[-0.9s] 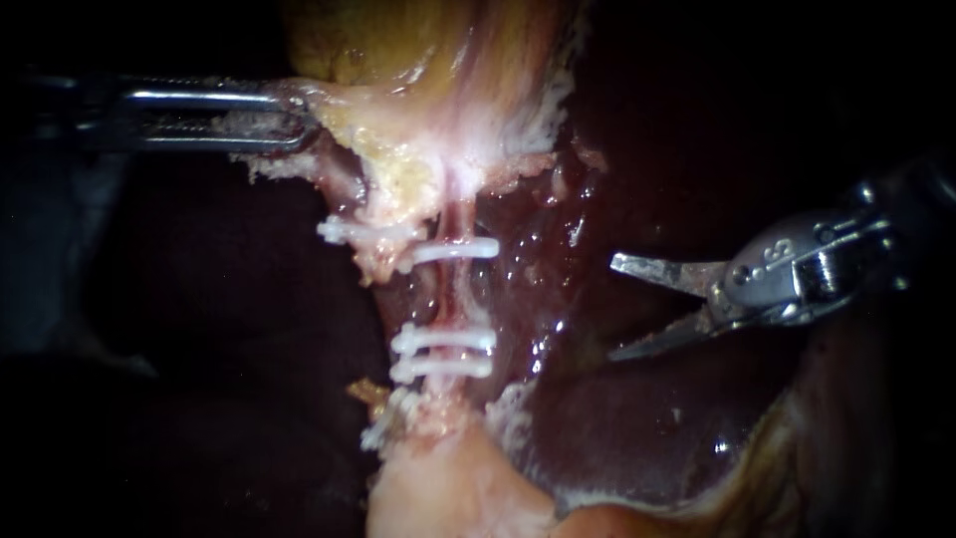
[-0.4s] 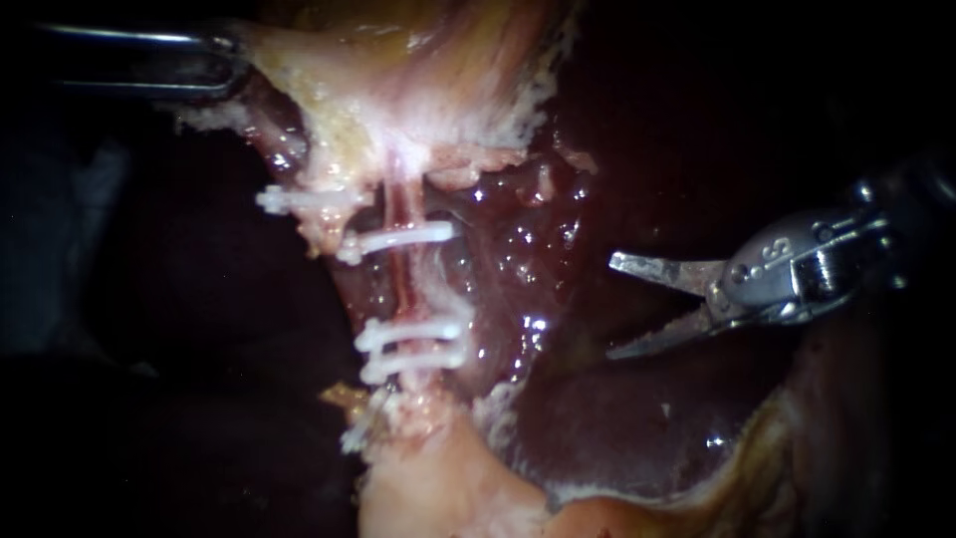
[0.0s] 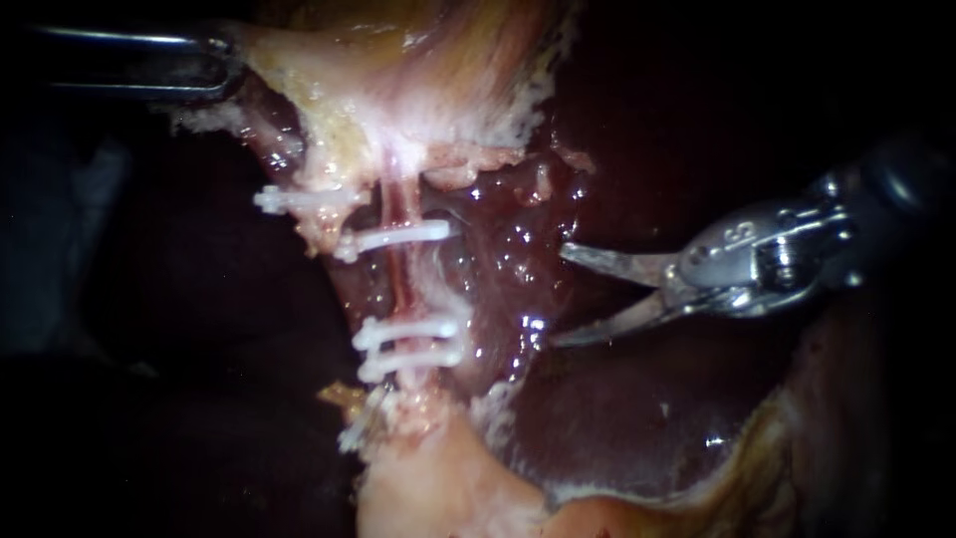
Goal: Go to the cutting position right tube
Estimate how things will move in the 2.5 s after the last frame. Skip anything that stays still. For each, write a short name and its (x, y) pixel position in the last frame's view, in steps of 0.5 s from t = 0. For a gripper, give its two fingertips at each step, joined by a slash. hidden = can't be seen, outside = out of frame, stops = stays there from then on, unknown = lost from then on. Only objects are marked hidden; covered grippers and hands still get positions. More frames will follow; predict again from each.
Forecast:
pink tube with white clips: (406, 282) (408, 285) (409, 285) (399, 288) (390, 291) (382, 315)
right gripper: (563, 250)/(551, 342) (463, 247)/(447, 327) (420, 259)/(382, 338) (346, 271)/(345, 350) (309, 270)/(312, 347) (286, 302)/(292, 387)

